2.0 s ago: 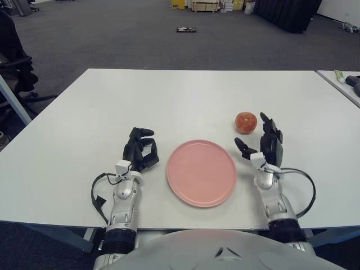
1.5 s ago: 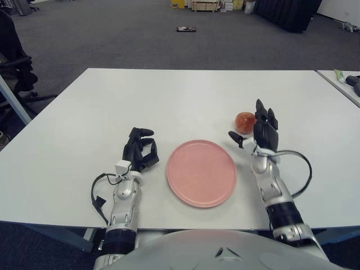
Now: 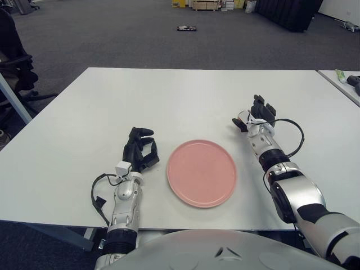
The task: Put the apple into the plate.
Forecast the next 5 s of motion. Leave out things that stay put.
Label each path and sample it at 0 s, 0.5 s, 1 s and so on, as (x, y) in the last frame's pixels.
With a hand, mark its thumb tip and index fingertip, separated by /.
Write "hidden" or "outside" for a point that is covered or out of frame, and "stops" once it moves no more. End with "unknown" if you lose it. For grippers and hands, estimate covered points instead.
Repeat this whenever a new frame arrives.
red apple: (246, 123) (246, 123) (248, 122) (249, 121) (252, 121) (253, 120) (253, 118) (252, 115) (250, 108) (241, 110) (226, 124)
right robot hand: (232, 119)/(255, 96) (233, 127)/(251, 106) (235, 128)/(251, 109) (236, 129)/(251, 111) (239, 127)/(255, 111) (240, 127)/(256, 110) (239, 124)/(255, 107) (237, 121)/(253, 104) (235, 115)/(250, 96) (227, 121)/(238, 96) (217, 138)/(220, 110)

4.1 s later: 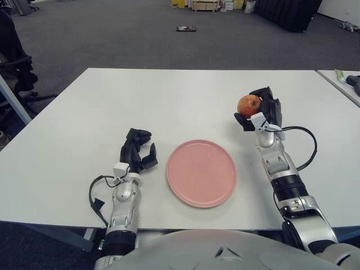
red apple: (249, 106) (238, 111) (223, 128) (208, 144) (204, 157) stops
right robot hand: (235, 114)/(250, 94) (226, 123)/(235, 97) (214, 142)/(217, 114) (203, 162)/(198, 131) (201, 175)/(192, 146) (204, 176)/(191, 147) (206, 177)/(189, 143) (207, 179)/(190, 135) (212, 174)/(199, 125) (219, 164)/(212, 114) (235, 151)/(237, 106)

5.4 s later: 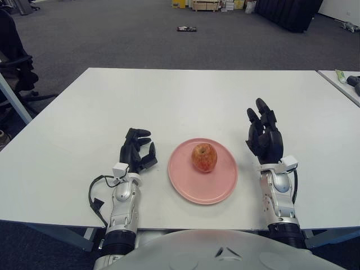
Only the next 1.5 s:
right robot hand: (247, 141)/(258, 100) (249, 148)/(257, 114) (247, 150)/(252, 120) (244, 148)/(249, 120)

